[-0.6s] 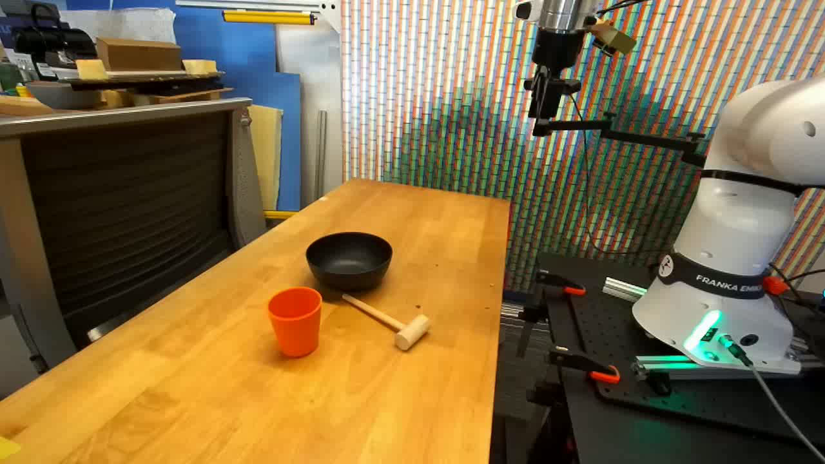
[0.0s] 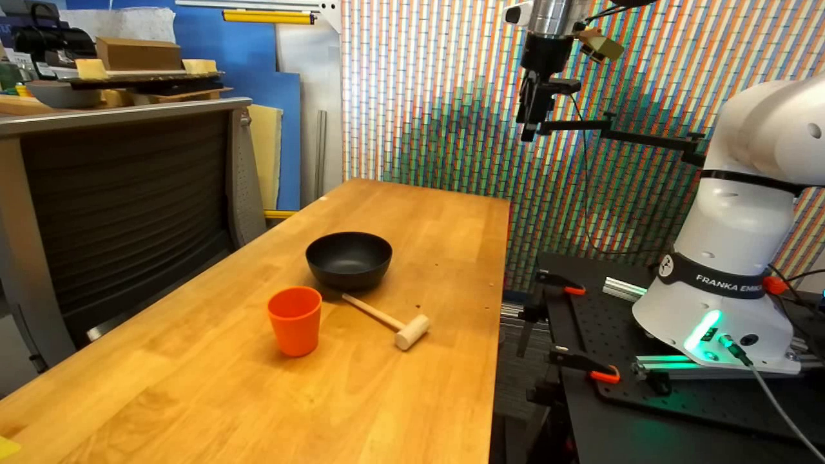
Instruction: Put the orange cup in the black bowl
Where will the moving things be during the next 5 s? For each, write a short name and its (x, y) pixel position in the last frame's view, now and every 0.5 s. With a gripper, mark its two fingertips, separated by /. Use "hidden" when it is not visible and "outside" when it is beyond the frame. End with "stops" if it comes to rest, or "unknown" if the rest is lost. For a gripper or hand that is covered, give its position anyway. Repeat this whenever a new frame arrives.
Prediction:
orange cup: (295, 321) (295, 321) (295, 321) (295, 321) (295, 321) (292, 320) (285, 315) (294, 281) (334, 208) (373, 214) (360, 234)
gripper: (519, 123)/(524, 141) (435, 166)/(441, 183) (362, 214)/(371, 232) (307, 243)/(316, 262) (277, 272)/(284, 290) (281, 294)/(287, 309) (287, 303)/(289, 307) (283, 266)/(284, 268) (339, 193)/(339, 194) (381, 205)/(380, 206) (362, 223)/(362, 224)

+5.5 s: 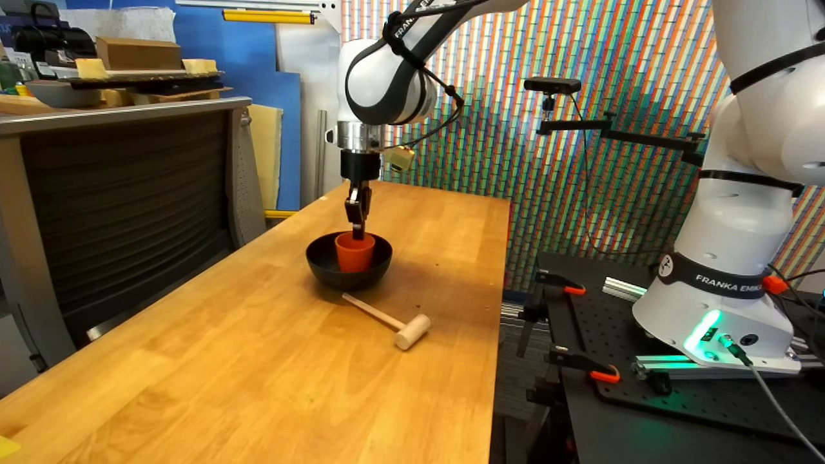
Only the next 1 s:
gripper: (360, 238)/(359, 240) (355, 224)/(353, 232) (374, 162)/(378, 174)

